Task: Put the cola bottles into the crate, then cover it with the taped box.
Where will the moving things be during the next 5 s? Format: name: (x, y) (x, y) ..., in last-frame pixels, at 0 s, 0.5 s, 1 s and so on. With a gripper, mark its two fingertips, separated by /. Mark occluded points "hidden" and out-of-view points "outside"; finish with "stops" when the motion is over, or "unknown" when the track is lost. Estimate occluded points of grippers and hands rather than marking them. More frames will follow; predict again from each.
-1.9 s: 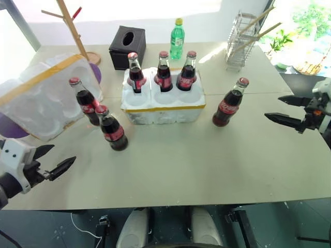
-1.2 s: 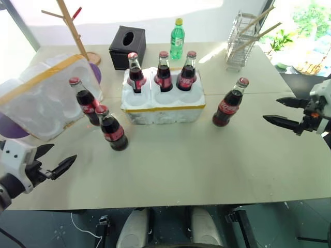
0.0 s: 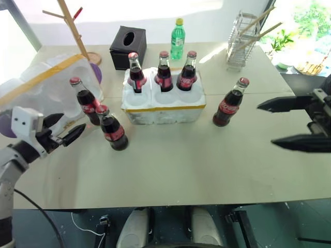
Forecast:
glass cola bottle: (88, 103) (88, 103) (88, 103) (84, 76) (110, 46) (136, 36) (151, 20) (176, 47) (178, 70) (176, 76) (172, 91)
glass cola bottle: (112, 130) (112, 130) (112, 130) (113, 129) (114, 129) (113, 129) (116, 128) (116, 128) hidden (120, 126) (119, 127)
glass cola bottle: (229, 104) (229, 104) (230, 104) (232, 105) (232, 105) (231, 104) (233, 105) (234, 105) (238, 105) stops
white foam box with yellow tape: (47, 97) (47, 97) (47, 97) (48, 96) (48, 95) (47, 96) (50, 94) (52, 93) (55, 92) stops
left gripper: (64, 114)/(86, 123) (74, 103)/(95, 113) (83, 99)/(100, 111) (88, 74)/(105, 86) (119, 50)/(135, 60) (145, 43)/(159, 51) (161, 24)/(175, 33) (174, 49)/(193, 57) (174, 71)/(192, 77) (171, 75)/(189, 80) (164, 65)/(189, 72)
right gripper: (257, 107)/(270, 142) (230, 111)/(237, 145) (226, 106)/(230, 138) (224, 103)/(226, 134) (227, 101)/(226, 131) (232, 101)/(229, 129) (237, 100)/(231, 128) (234, 101)/(227, 127) (236, 100)/(227, 125) (236, 97)/(227, 122) (237, 95)/(227, 120)

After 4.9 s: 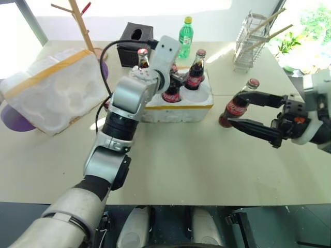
glass cola bottle: (119, 127) (119, 127) (119, 127) (114, 129) (114, 128) (115, 128) (114, 123) (113, 118) (125, 93) (135, 88) (138, 94)
glass cola bottle: (237, 105) (237, 105) (237, 105) (231, 104) stops
white foam box with yellow tape: (54, 92) (54, 92) (54, 92) (47, 95) stops
left gripper: (163, 72)/(188, 78) (167, 40)/(192, 49) (145, 25)/(169, 30) (86, 9)/(98, 21) (81, 86)/(86, 108) (94, 112)/(103, 136) (104, 111)/(113, 132) (112, 108)/(120, 126) (128, 87)/(136, 102) (138, 79)/(144, 94) (135, 81)/(138, 104)
right gripper: (237, 95)/(227, 119) (235, 97)/(226, 121) (235, 98)/(226, 121) (236, 98)/(228, 120) (239, 102)/(234, 126) (236, 100)/(233, 123) (231, 102)/(229, 127) (226, 105)/(226, 132) (224, 106)/(222, 133) (226, 104)/(220, 128) (239, 104)/(227, 121)

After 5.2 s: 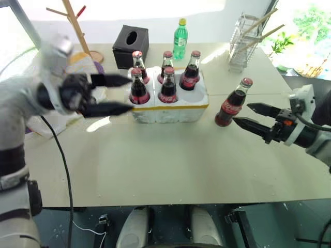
glass cola bottle: (168, 92) (167, 92) (167, 92) (163, 93) (161, 93) (161, 93) (162, 93) (160, 93) (163, 93) stops
glass cola bottle: (139, 94) (138, 94) (138, 94) (133, 94) (131, 95) (131, 95) (133, 95) (130, 96) (134, 95) stops
glass cola bottle: (233, 104) (231, 104) (233, 102) (213, 94) (188, 92) (187, 92) (188, 92) (186, 92) (189, 92) stops
white foam box with yellow tape: (50, 95) (48, 96) (47, 96) (44, 98) (42, 99) (42, 99) (44, 99) (41, 99) (43, 97) (59, 5) (156, 41)
left gripper: (132, 80)/(134, 107) (150, 102)/(156, 128) (152, 101)/(158, 127) (144, 98)/(152, 122) (137, 95)/(145, 118) (41, 86)/(53, 111) outside (3, 126)/(21, 138) (8, 119)/(20, 129) (28, 31)/(39, 42) (94, 41)/(100, 50)
right gripper: (246, 105)/(232, 118) (243, 104)/(227, 109) (234, 96)/(218, 102) (212, 88)/(197, 94) (187, 84)/(173, 92) (223, 72)/(214, 93) (220, 74)/(218, 99) (228, 76)/(226, 104) (231, 78)/(227, 106) (239, 81)/(232, 105) (244, 80)/(236, 102)

